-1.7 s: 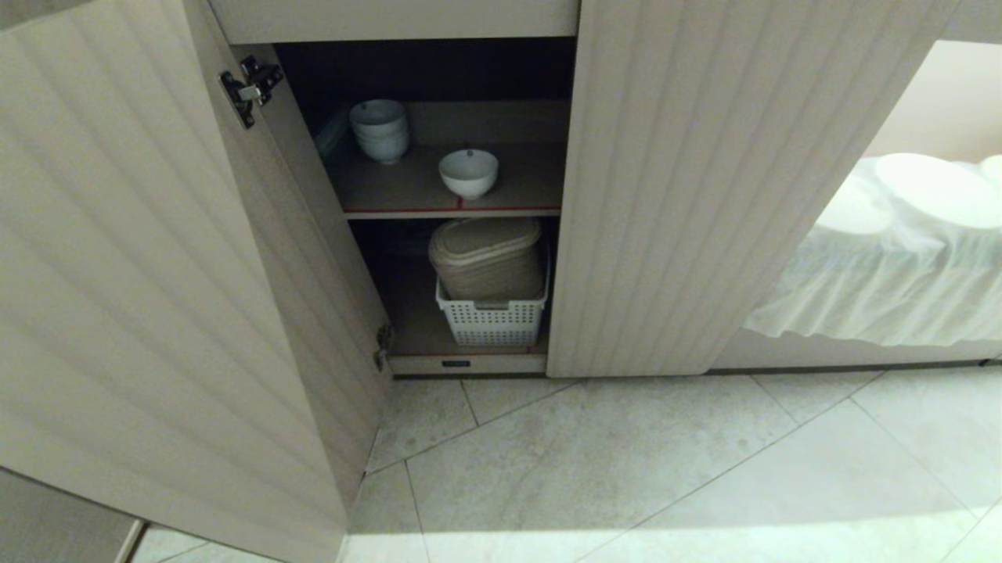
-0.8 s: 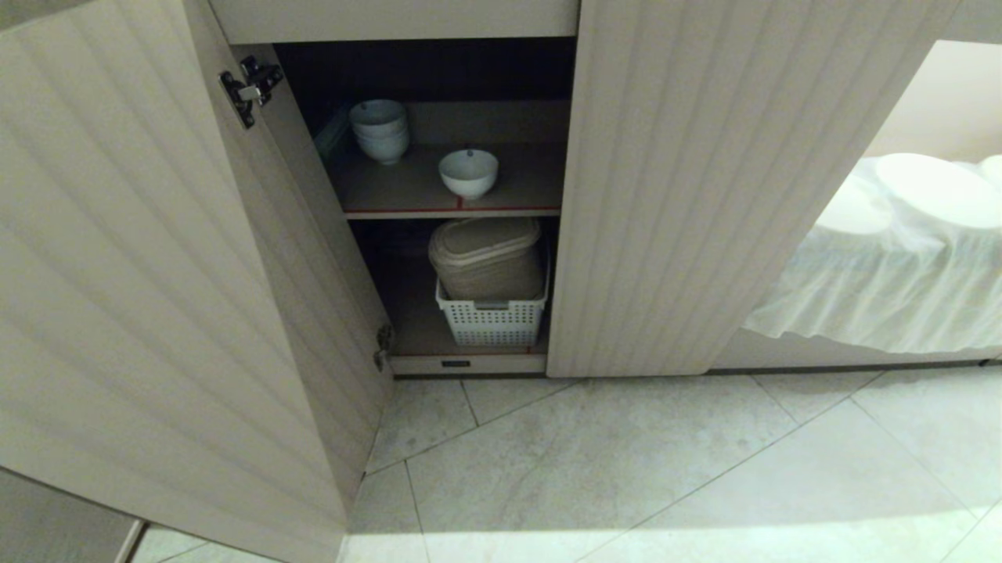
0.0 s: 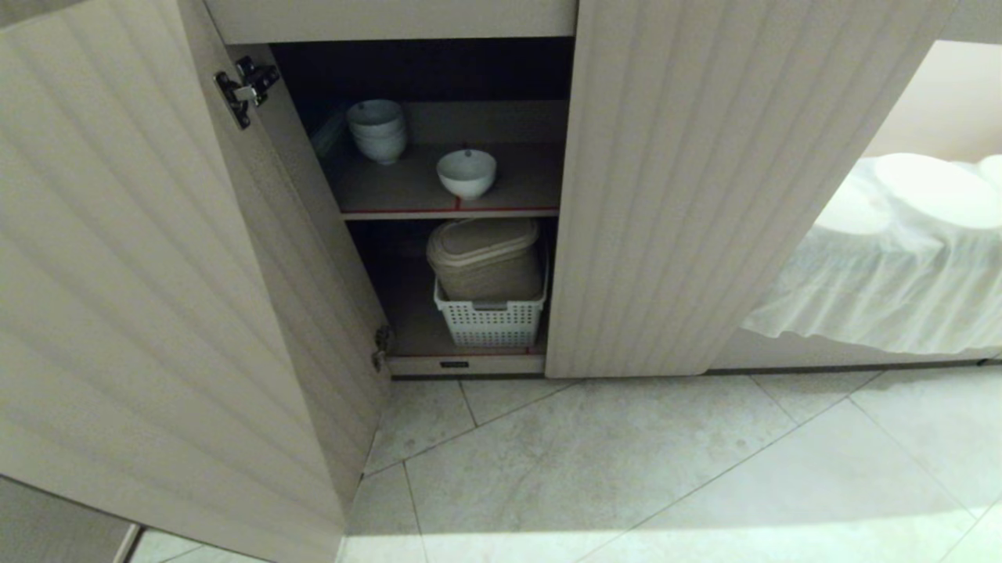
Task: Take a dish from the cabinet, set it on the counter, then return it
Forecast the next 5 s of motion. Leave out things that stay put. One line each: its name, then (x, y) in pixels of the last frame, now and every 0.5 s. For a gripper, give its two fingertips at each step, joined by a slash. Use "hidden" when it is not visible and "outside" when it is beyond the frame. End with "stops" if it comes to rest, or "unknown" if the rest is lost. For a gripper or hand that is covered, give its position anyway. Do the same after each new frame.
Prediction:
white ceramic bowl: (467, 174) (427, 174) (387, 175) (380, 179) (377, 183) (374, 187) (361, 217) (346, 246) (335, 267) stops

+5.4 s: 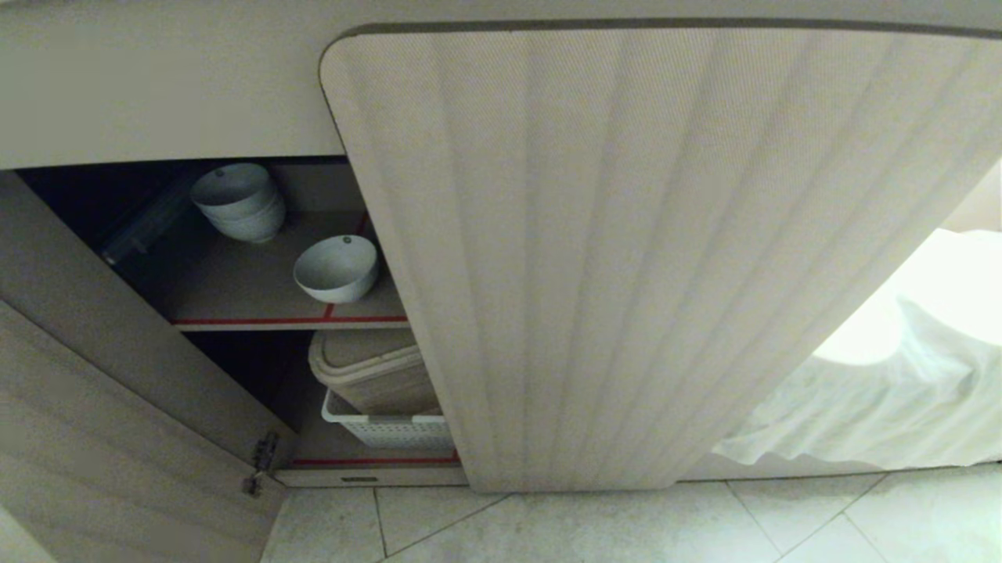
robot's left gripper: outside (91, 511)/(94, 512) (183, 467)/(186, 466) (248, 412)/(250, 411) (266, 370)/(267, 369) (274, 339)/(276, 338) (275, 338)/(277, 337) (262, 348)/(263, 347) (261, 338)/(262, 336) (273, 322)/(274, 320) (281, 306)/(283, 302)

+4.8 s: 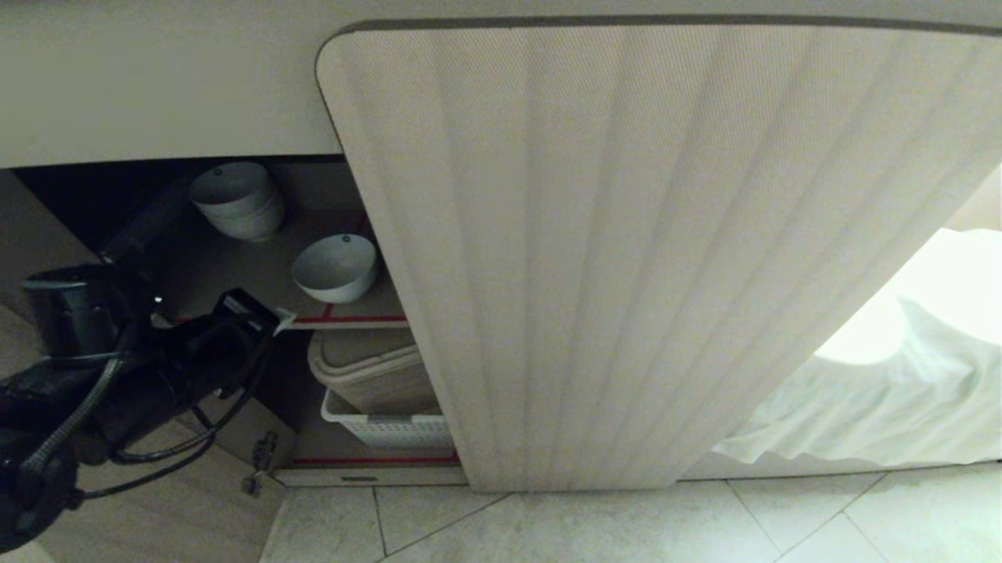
robot's left gripper: (279, 311)/(280, 310) (276, 311)/(292, 282) (277, 319)/(304, 271) (277, 319)/(307, 264) (280, 322)/(312, 266) (284, 314)/(317, 258) (286, 308)/(320, 252) (292, 306)/(325, 251) (284, 313)/(321, 259) (284, 307)/(322, 252) (283, 302)/(324, 250)

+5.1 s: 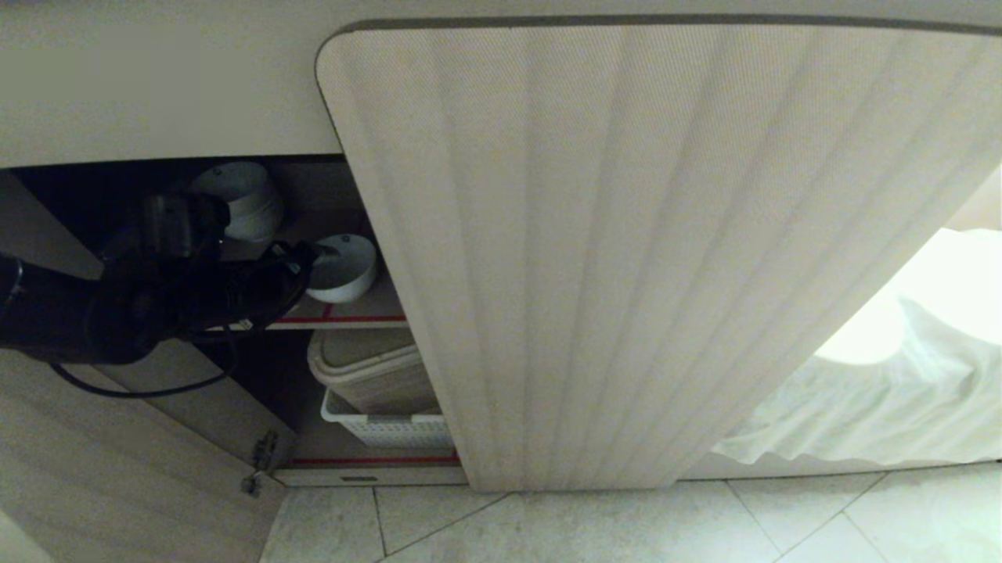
white ceramic bowl: (335, 267) (335, 267) (335, 267) (335, 267) (335, 267) (335, 267) (335, 267) (338, 265) (339, 265) (335, 273) (329, 288)
robot's left gripper: (282, 302)/(324, 251) (283, 305)/(325, 254) (282, 314)/(328, 266) (283, 316)/(329, 269) (285, 310)/(332, 263) (286, 311)/(333, 265) (287, 312)/(332, 267) (302, 295)/(318, 279) (309, 286)/(312, 282) (303, 294)/(306, 290) (296, 311)/(300, 308)

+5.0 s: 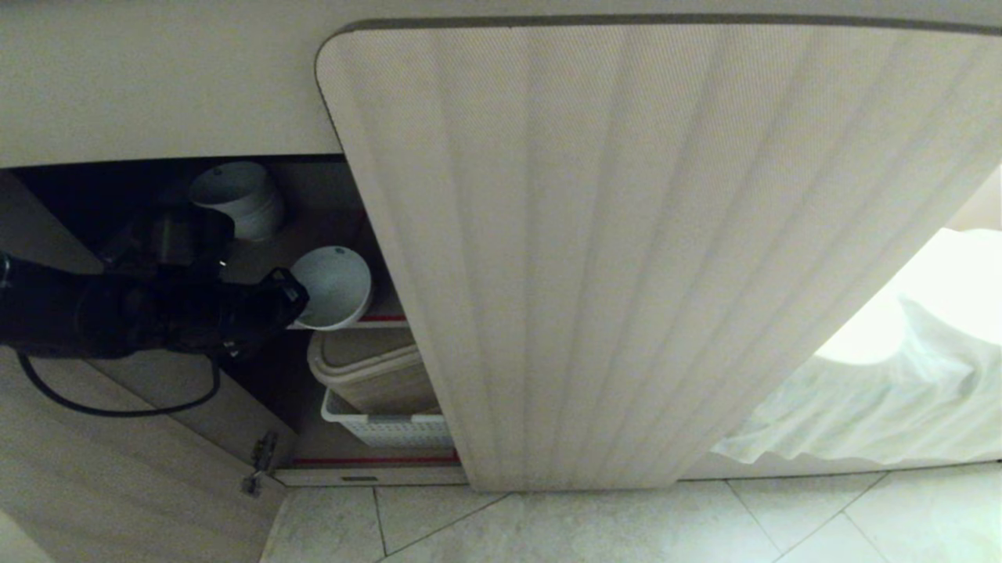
white ceramic bowl: (329, 288) (320, 305) (312, 333) (304, 364) (297, 395) (277, 438) (241, 490) (222, 520) (221, 532) (221, 543) (219, 545)
robot's left gripper: (296, 311)/(300, 308) (288, 329)/(292, 325) (279, 356)/(283, 352) (271, 380)/(275, 375) (269, 400)/(273, 396) (245, 451)/(251, 446) (192, 512)/(198, 508) (166, 558)/(173, 554) outside outside outside

